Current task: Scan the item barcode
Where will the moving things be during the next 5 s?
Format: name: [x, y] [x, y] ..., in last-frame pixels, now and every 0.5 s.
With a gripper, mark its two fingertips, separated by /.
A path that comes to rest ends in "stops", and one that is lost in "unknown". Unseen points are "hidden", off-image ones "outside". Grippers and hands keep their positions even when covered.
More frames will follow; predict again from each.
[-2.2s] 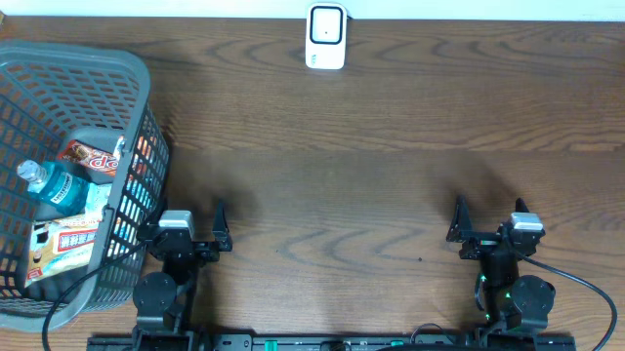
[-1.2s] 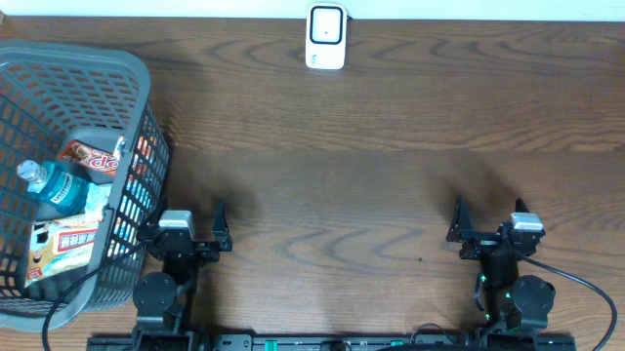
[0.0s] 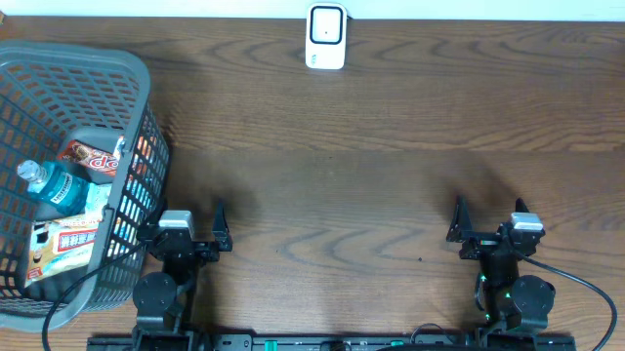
robot's left gripper: [167, 199]/[220, 200] [167, 199]/[220, 200] [167, 199]/[220, 200] [177, 197]/[227, 200] [203, 196]/[248, 208] [195, 184]/[243, 201] [188, 158]/[239, 165] [163, 128]/[219, 124] [8, 178]/[57, 126] [5, 209]/[28, 156] [20, 202]/[40, 153]

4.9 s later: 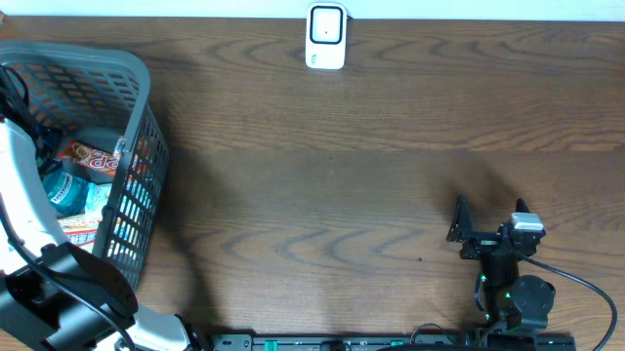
blue mouthwash bottle: [56, 186] [56, 186] [58, 186] [54, 181] [37, 165] [47, 137] [111, 101] [210, 100] [287, 127] [309, 143] [319, 146]
robot's left gripper: [21, 204]/[41, 156] [26, 200]/[45, 154] [36, 204]/[57, 161] [38, 191]/[51, 169] outside outside [71, 113]/[82, 82] [178, 94]/[198, 71] [263, 111]/[289, 102] [299, 109]/[324, 118] [312, 120]/[334, 132]

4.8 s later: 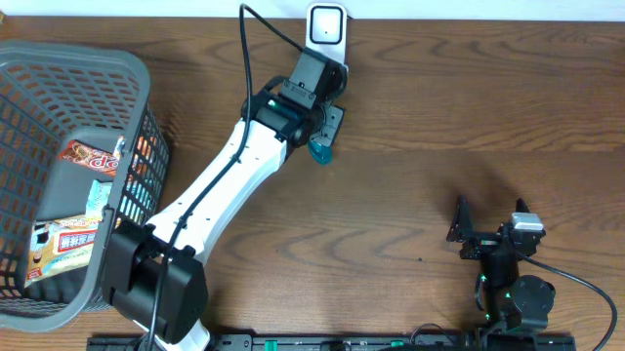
blue mouthwash bottle: [319, 139] [318, 155] [319, 154] [319, 154] [319, 154] [319, 154] [319, 154] [319, 154] [319, 154] [319, 154] hidden
yellow and white snack bag: [74, 245] [74, 245] [74, 245] [74, 245] [74, 245] [74, 245] [74, 245] [69, 222] [64, 200] [67, 126] [270, 117]
robot's left gripper: [311, 109]/[334, 120] [312, 129]/[333, 142] [309, 125]/[343, 146] [283, 92]/[332, 117] [37, 153]/[92, 111] [35, 253]/[40, 197] [81, 274]/[78, 225] [93, 262]/[89, 226] [80, 218]/[80, 215] [7, 117]/[8, 115] [281, 107]/[283, 108]

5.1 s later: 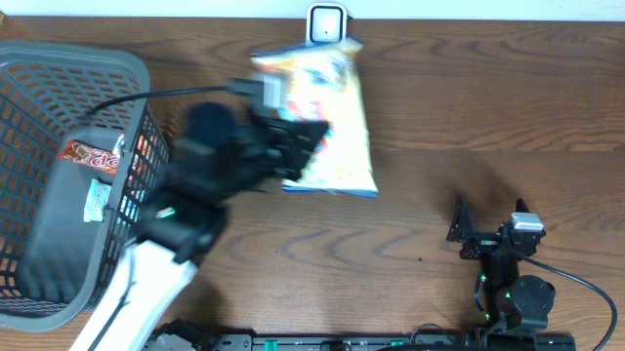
yellow and white snack bag: [320, 119] [382, 175] [382, 180] [383, 184] stops
small light teal packet: [111, 202] [111, 202] [111, 202] [111, 202] [111, 202] [111, 202] [111, 202] [111, 200] [110, 197] [99, 193] [68, 178]
robot's left gripper: [320, 121]/[322, 121] [385, 173]/[388, 174] [370, 181]/[403, 193] [345, 144]/[394, 161] [89, 138]/[145, 103] [34, 210]/[57, 156] [88, 229]/[105, 183] [109, 233]/[124, 191] [115, 207]/[122, 188] [123, 206]/[124, 203] [42, 181]/[43, 178]

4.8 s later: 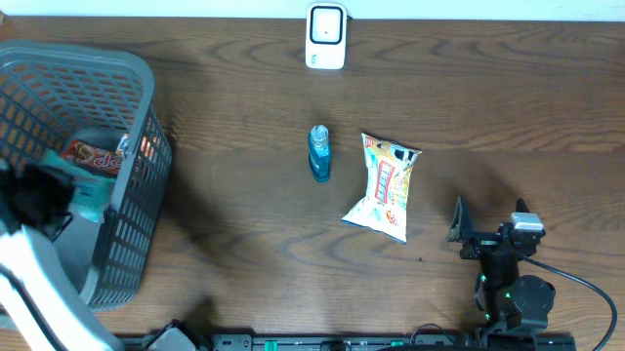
small light teal packet: [78, 187] [52, 164] [145, 159] [221, 167] [241, 175] [273, 178] [283, 184] stops
robot's left gripper: [67, 184]/[68, 181] [33, 164]/[34, 161] [139, 146]/[141, 145] [219, 158]/[221, 157] [229, 164]/[232, 163] [265, 165]/[267, 164] [272, 177]/[299, 164] [242, 152]/[287, 135] [105, 112]/[156, 82] [33, 162]/[67, 115] [80, 178]/[106, 143]

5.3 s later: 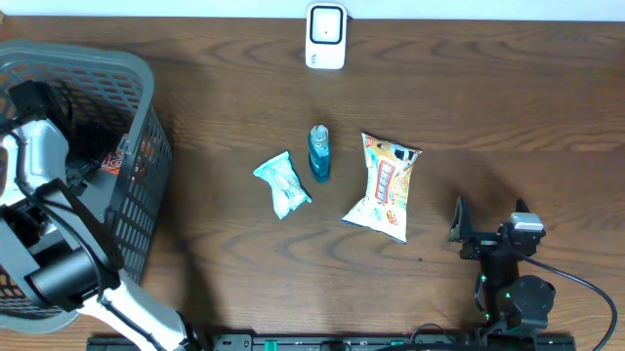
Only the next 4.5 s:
red candy bar: [100, 159] [93, 168] [70, 171] [55, 129] [195, 165] [274, 196] [309, 211] [314, 221] stops
robot's left gripper: [85, 181]/[110, 147] [97, 175]/[102, 169] [79, 177]/[80, 176] [51, 126]/[52, 124] [196, 150]/[198, 150] [284, 190]/[285, 190] [309, 205]/[311, 206] [296, 202]/[331, 206] [191, 149]/[250, 143] [12, 176]/[59, 124]

